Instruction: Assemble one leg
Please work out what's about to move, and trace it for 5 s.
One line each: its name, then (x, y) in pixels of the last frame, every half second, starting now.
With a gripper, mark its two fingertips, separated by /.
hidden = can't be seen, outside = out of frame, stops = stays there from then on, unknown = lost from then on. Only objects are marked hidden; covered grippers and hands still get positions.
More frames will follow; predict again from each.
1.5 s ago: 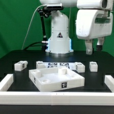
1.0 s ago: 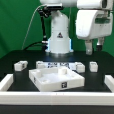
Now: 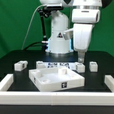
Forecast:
white square tabletop: (56, 79) (56, 79) (56, 79) (56, 79) (56, 79) (56, 79) (56, 79) (56, 79) (60, 80) (69, 82) (78, 83)
gripper: (81, 62)/(83, 57) (74, 66)/(69, 61) (72, 66)/(67, 61) (58, 69)/(50, 63) (55, 69)/(49, 62) (54, 74)/(48, 67) (53, 75)/(48, 68) (51, 72)/(50, 71) (51, 72)/(50, 71) (63, 73)/(63, 72) (75, 76)/(74, 75)

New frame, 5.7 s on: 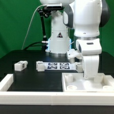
gripper: (86, 77)/(86, 76) (86, 79)/(85, 75) (87, 81)/(84, 73) (86, 76)/(84, 69) (85, 68)/(84, 62) (80, 66)/(89, 62) (84, 63)/(99, 61) (86, 62)/(101, 62) (87, 59)/(102, 59) (88, 62)/(102, 62) (88, 64)/(101, 64)

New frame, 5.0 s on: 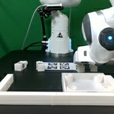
white table leg: (93, 66) (93, 66) (93, 66) (94, 62) (95, 57) (100, 55) (104, 55) (103, 58) (102, 59) (105, 61) (109, 62)
gripper: (88, 64)/(101, 64) (87, 65)/(100, 65) (91, 65)/(97, 65) (91, 59)/(97, 59) (91, 54)/(98, 54) (94, 55)/(101, 55) (98, 51)/(106, 51) (97, 58)/(104, 57) (97, 58)/(104, 57) (102, 60)/(109, 59) (103, 62)/(111, 61)

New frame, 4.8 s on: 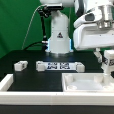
white table leg: (109, 62) (111, 66) (112, 72) (111, 76) (110, 77) (111, 77) stops
gripper: (104, 61)/(111, 60) (105, 65)/(113, 64) (106, 71)/outside (104, 76)/(113, 74) (104, 76)/(112, 75) (101, 76)/outside (99, 76)/outside (102, 69)/outside (102, 73)/outside (104, 74)/outside (108, 73)/outside

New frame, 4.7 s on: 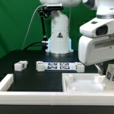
white table leg: (112, 77) (111, 77) (110, 77) (109, 77) (111, 78) (111, 78) (111, 78) (110, 78) (110, 78) stops
gripper: (104, 74)/outside (107, 73)/outside (105, 72)/outside (105, 72)/outside (103, 71)/outside (102, 72)/outside (103, 76)/outside (106, 76)/outside (107, 75)/outside (103, 74)/(113, 74) (106, 72)/(113, 74)

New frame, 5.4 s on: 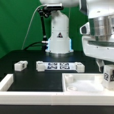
gripper: (104, 72)/outside (100, 72)/outside (99, 75)/outside (105, 74)/(113, 72) (104, 73)/(113, 73) (107, 72)/outside (109, 72)/outside (102, 73)/outside (101, 76)/outside (103, 76)/outside (103, 76)/(113, 75)

